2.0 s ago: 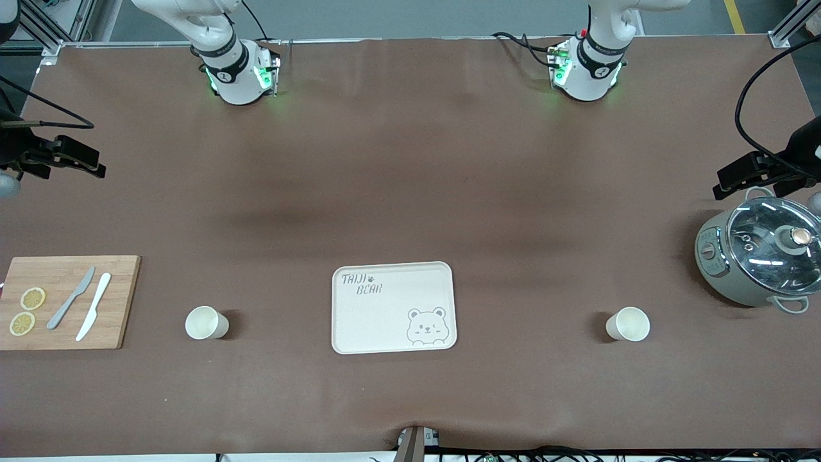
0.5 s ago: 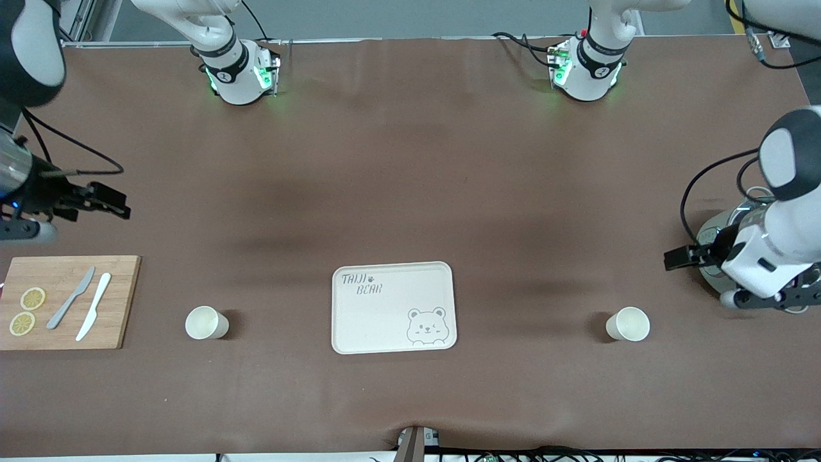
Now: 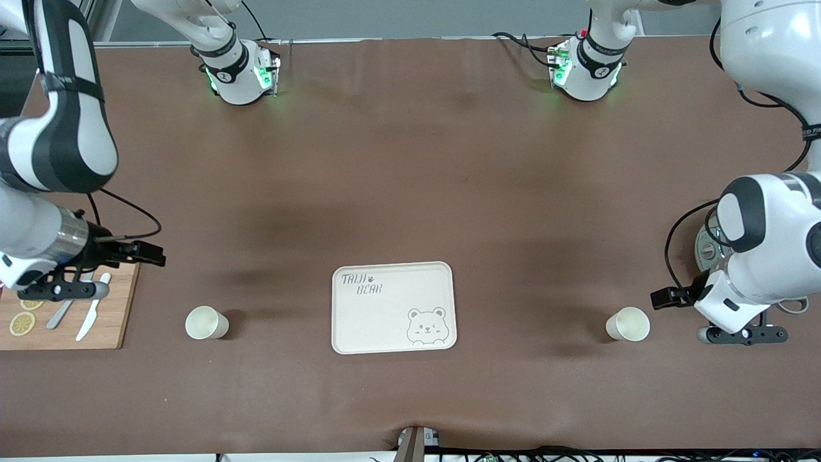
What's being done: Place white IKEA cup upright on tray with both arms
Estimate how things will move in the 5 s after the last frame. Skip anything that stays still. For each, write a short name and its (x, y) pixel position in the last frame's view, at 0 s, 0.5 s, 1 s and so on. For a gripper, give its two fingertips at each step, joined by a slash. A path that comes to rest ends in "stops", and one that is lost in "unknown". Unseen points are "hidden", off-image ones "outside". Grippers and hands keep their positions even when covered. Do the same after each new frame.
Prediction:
white cup: (207, 323) (207, 323) (207, 323) (207, 323) (207, 323) (207, 323) (207, 323) (207, 323) (213, 324) (223, 326) (232, 327)
white cup: (627, 325) (627, 325) (627, 325) (626, 327) (625, 330) (600, 328) (558, 322) (516, 315) (485, 310) (460, 304) (434, 298)
robot's left gripper: (657, 305)/(700, 303) (646, 317)/(685, 317) (634, 325)/(671, 325) (635, 328)/(652, 328) (641, 330)/(642, 330) (634, 336)/(635, 336) (586, 327)/(587, 327) (532, 316)/(533, 315) (488, 303)/(490, 302) (454, 294)/(455, 294) (440, 292)/(441, 291)
robot's right gripper: (119, 263)/(161, 261) (143, 288)/(182, 287) (161, 305)/(198, 304) (171, 318)/(208, 316) (163, 326)/(200, 322) (169, 332)/(204, 328) (171, 331)/(207, 328) (182, 330)/(207, 328) (197, 330)/(198, 330) (199, 331)/(200, 330) (220, 330)/(221, 330)

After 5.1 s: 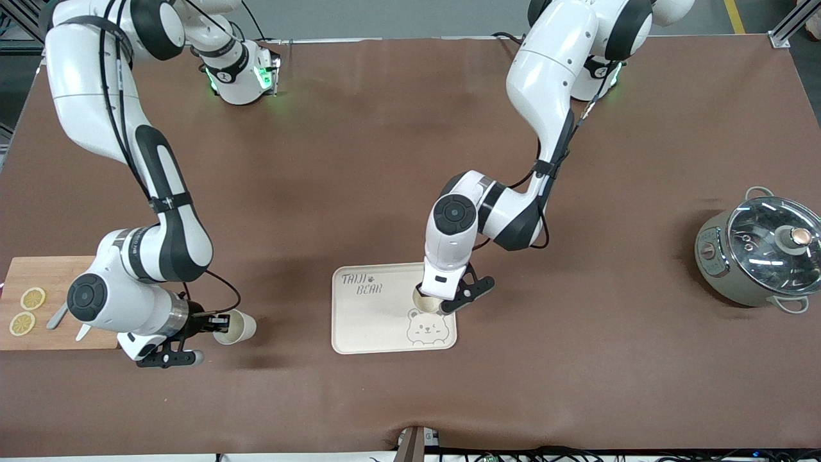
white cup: (235, 327) (281, 320) (327, 313) (355, 309) (365, 306) stops
robot's left gripper: (439, 292)/(441, 290) (429, 302)/(453, 288) (454, 313)/(488, 293) (515, 311)/(552, 293) (570, 293)/(611, 278) (621, 275)/(666, 266) (665, 247)/(713, 244) (692, 233)/(742, 231) (713, 232)/(766, 230) (721, 231)/(775, 228) (711, 230)/(766, 228)
robot's right gripper: (224, 329)/(226, 328) (270, 320)/(272, 320) (320, 310)/(322, 310) (350, 306)/(351, 307) (356, 306)/(357, 306) (356, 306)/(357, 306) (340, 306)/(364, 312) (316, 289)/(353, 299) (290, 249)/(332, 259) (196, 168)/(245, 178) (79, 139)/(131, 143)

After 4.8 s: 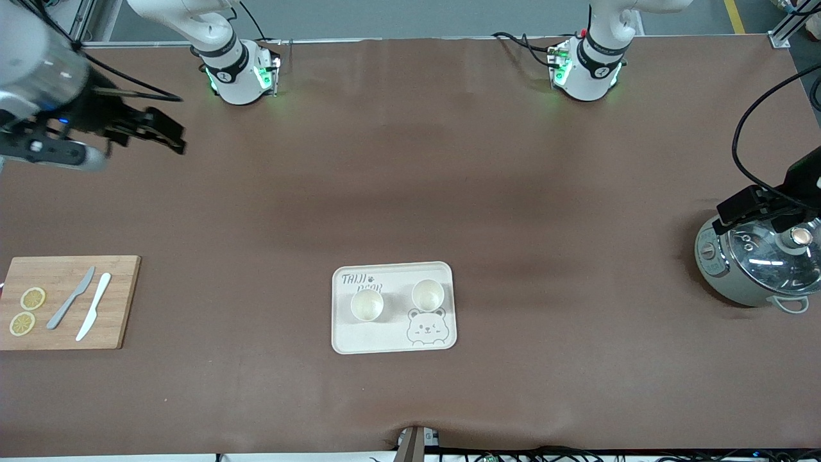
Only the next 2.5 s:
robot's right gripper: (134, 143)/(186, 149) (32, 149)/(85, 151) (20, 159)/(74, 162) stops

